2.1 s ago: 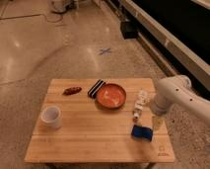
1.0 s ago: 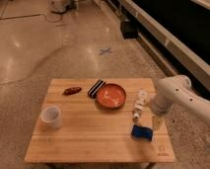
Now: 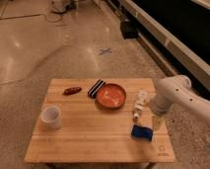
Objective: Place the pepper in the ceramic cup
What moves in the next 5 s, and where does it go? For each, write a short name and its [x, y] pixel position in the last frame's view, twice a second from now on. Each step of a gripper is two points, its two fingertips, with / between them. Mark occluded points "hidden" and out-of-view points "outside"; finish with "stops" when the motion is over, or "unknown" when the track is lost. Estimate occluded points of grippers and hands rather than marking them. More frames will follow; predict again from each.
robot's right gripper: [152, 127]/[142, 106] [144, 119]/[136, 99] [127, 110]/[118, 93] [110, 103]/[99, 87] [96, 101]/[84, 87] [93, 101]/[80, 87] [91, 101]/[78, 87] [85, 97]/[72, 85] [81, 93]/[68, 82] [78, 90]/[65, 80] [77, 91]/[65, 80]

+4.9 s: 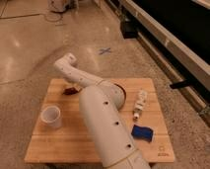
dark red pepper: [72, 91] [72, 91] [72, 91] [72, 91] [72, 91] [71, 89] [68, 89] [64, 93] [60, 98] [60, 101] [60, 102]
robot's right gripper: [77, 90]/[64, 79] [78, 93]/[66, 83] [76, 96]/[63, 85] [76, 94]/[62, 85] [76, 95]/[65, 88] [71, 91]/[69, 89] [69, 88]/[68, 87] [62, 94]/[61, 94] [58, 99]/[57, 98] [59, 102]/[57, 102] [58, 102]/[57, 102]

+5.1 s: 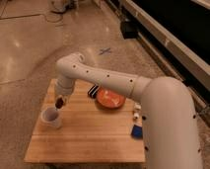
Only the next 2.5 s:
dark red pepper: [60, 102] [57, 105] [53, 108] [49, 111] [49, 114] [49, 116]
robot's right gripper: [58, 102]/[57, 102] [55, 104]/[54, 104] [51, 108]/[49, 107] [47, 113]/[45, 112] [53, 117]/[39, 114] [59, 116]/[33, 112]

